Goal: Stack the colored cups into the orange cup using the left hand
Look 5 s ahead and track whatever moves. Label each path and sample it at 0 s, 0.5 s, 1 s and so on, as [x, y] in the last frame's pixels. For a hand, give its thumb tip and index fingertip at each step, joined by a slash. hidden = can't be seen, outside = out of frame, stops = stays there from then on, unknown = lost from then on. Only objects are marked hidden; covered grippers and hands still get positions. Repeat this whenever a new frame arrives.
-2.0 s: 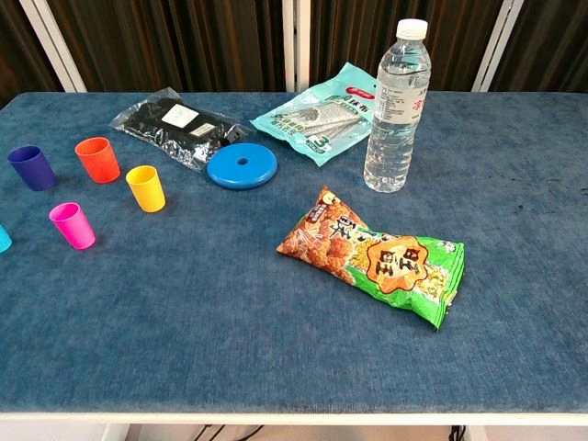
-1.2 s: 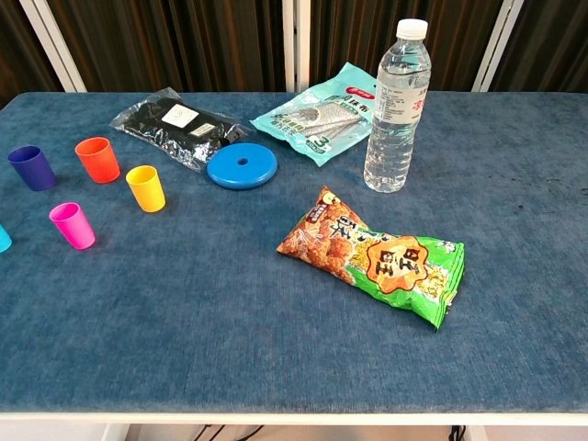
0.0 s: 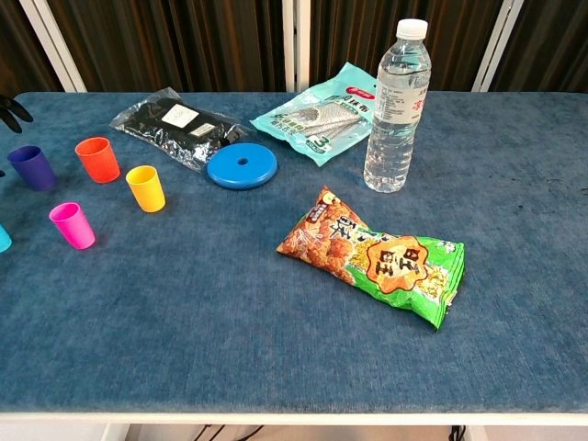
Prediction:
dark blue cup: [32, 168] [32, 168] [32, 168] [40, 148] [57, 98] [78, 116] [85, 132] [97, 156] stops
left robot hand: [4, 174]/[20, 131] [12, 178]/[19, 147] [20, 176]/[20, 154] [29, 152]/[20, 136] [47, 105]/[37, 86] [68, 123]/[57, 103] [74, 140]/[69, 119] [84, 135]/[92, 101] [117, 166]/[136, 129] [132, 190]/[146, 157] [138, 196]/[143, 171]

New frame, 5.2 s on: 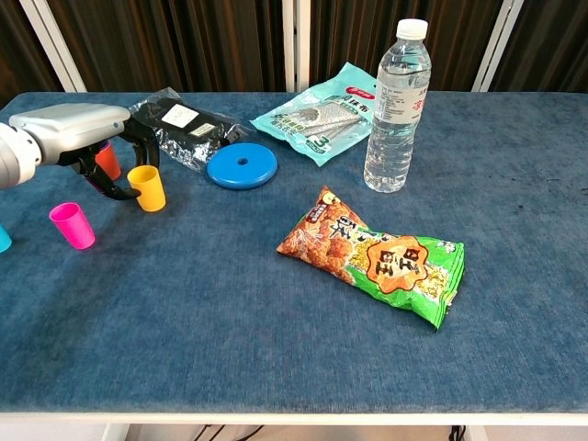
yellow cup: [147, 188] [127, 154] [88, 130] [69, 123] [85, 137] [96, 155] stops
light blue cup: [0, 234] [0, 234] [0, 234] [0, 234] [0, 234] [0, 234] [0, 234] [0, 234] [0, 234] [0, 234] [0, 221]
left robot hand: [140, 193]/[141, 172] [122, 158]/[116, 137] [84, 133]/[74, 112] [67, 126]/[53, 106] [76, 134]/[71, 114] [61, 125]/[71, 73] outside outside outside outside outside

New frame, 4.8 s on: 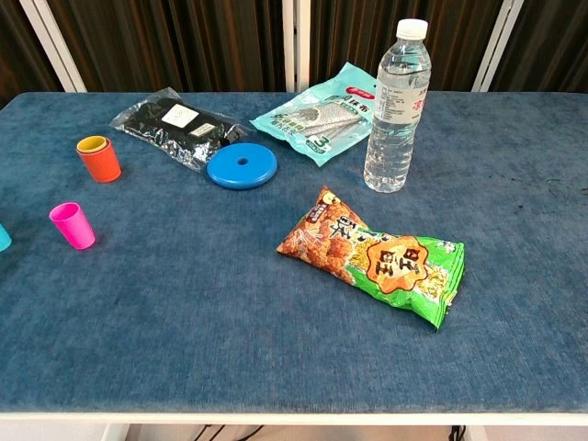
light blue cup: [0, 233] [0, 202] [42, 125] [70, 125] [82, 132] [97, 156] stops
pink cup: [73, 225] [73, 225] [73, 225] [73, 225] [73, 225] [73, 225] [73, 225] [72, 225] [72, 226] [69, 213] [52, 143]
left robot hand: outside outside [38, 134]/[17, 116] [66, 133]/[47, 114] [75, 134]/[60, 112] [67, 148]/[70, 113] [36, 223]/[48, 187] [47, 240]/[54, 206] [62, 239]/[59, 210] [65, 224]/[55, 197] [50, 154]/[32, 128]

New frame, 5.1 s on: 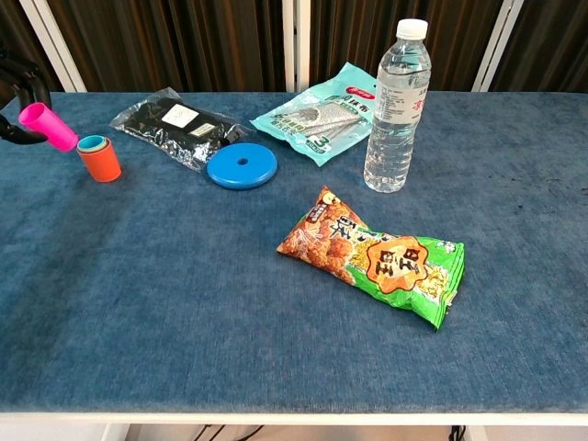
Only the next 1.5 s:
pink cup: [48, 127] [62, 119] [83, 137] [96, 155]
left robot hand: [47, 138]/[27, 112] [62, 128]/[43, 105] [75, 135]/[63, 106] [79, 136]/[76, 97]

